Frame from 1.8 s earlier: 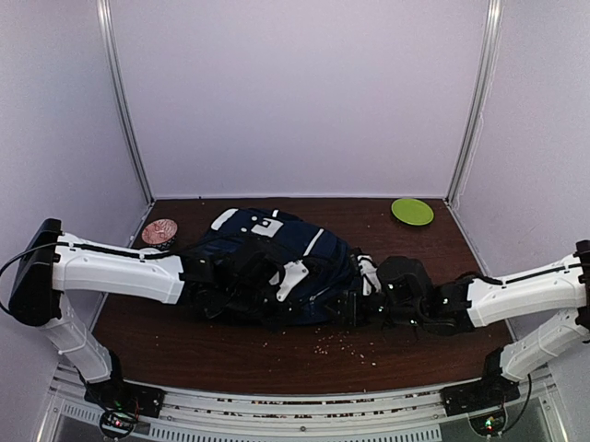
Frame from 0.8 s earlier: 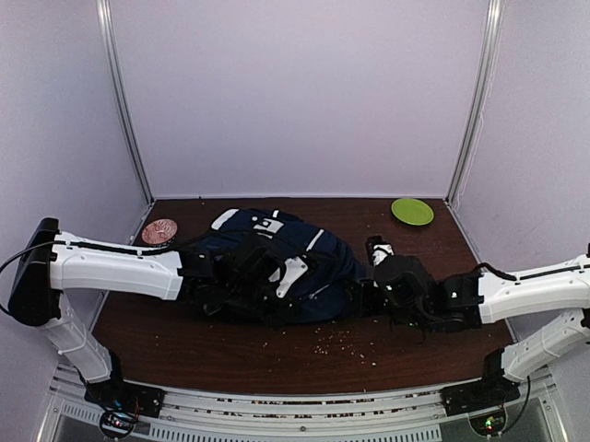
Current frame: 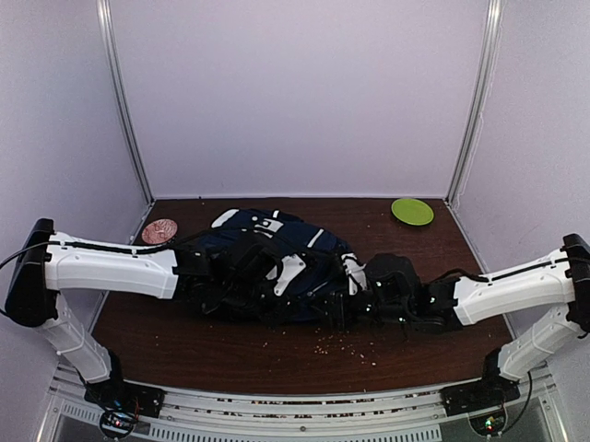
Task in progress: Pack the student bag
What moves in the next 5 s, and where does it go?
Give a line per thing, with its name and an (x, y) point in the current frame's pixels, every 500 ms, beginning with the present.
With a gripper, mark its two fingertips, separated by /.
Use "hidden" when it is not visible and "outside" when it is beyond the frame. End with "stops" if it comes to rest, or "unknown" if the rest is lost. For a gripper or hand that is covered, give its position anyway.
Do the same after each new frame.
navy blue backpack: (271, 266) (270, 266) (269, 266) (269, 266) (269, 266) (270, 267) (272, 270) (276, 274) (277, 274) (272, 274) (260, 280)
robot's left gripper: (299, 310)/(299, 310) (296, 310)/(296, 310) (293, 310)/(293, 310) (292, 310)/(292, 310) (292, 310)/(292, 310) (290, 311)/(290, 311) (287, 312)/(287, 312) (285, 313)/(285, 313) (311, 301)/(311, 301) (274, 317)/(274, 317) (228, 323)/(228, 323)
robot's right gripper: (308, 304)/(323, 300) (304, 301)/(317, 300) (304, 301)/(313, 302) (306, 303)/(309, 304) (306, 304)/(307, 304) (332, 295)/(333, 295) (363, 282)/(363, 282) (377, 280)/(378, 280) (411, 297)/(412, 297) (387, 295)/(395, 297) (333, 250)/(353, 257)

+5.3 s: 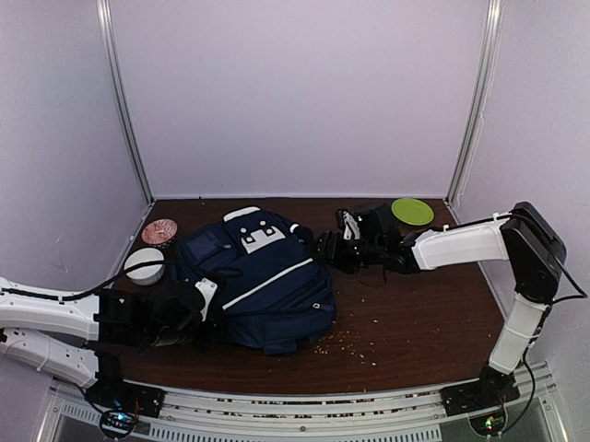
navy blue backpack: (257, 281) (264, 284) (312, 274) (328, 273) (329, 274) stops
robot's left gripper: (223, 323)/(223, 323) (229, 319)/(229, 319) (276, 276)/(276, 276) (239, 263)/(262, 280) (288, 289)/(307, 326) (309, 299)/(319, 334) (313, 326)/(314, 328) (310, 315)/(310, 315) stops
robot's right gripper: (306, 251)/(323, 259) (320, 257)/(323, 259) (376, 271)/(380, 273) (367, 270)/(386, 274) (366, 300)/(383, 300) (359, 319)/(375, 318) (344, 333)/(356, 330) (342, 320)/(353, 317) (335, 316)/(348, 313) (333, 319)/(344, 317) (339, 314)/(341, 314)

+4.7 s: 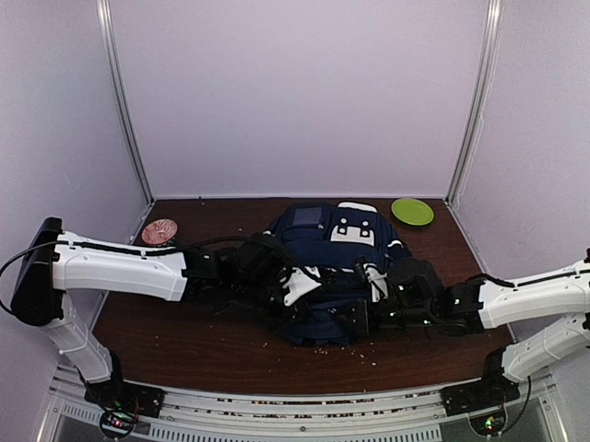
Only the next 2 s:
robot's left gripper: (310, 314)/(310, 314) (310, 308)/(310, 308) (304, 309)/(304, 309) (301, 304)/(307, 318) (238, 245)/(264, 264)
robot's right gripper: (334, 317)/(338, 316) (355, 314)/(356, 314) (392, 307)/(394, 307) (390, 297)/(405, 301) (418, 250)/(447, 263)

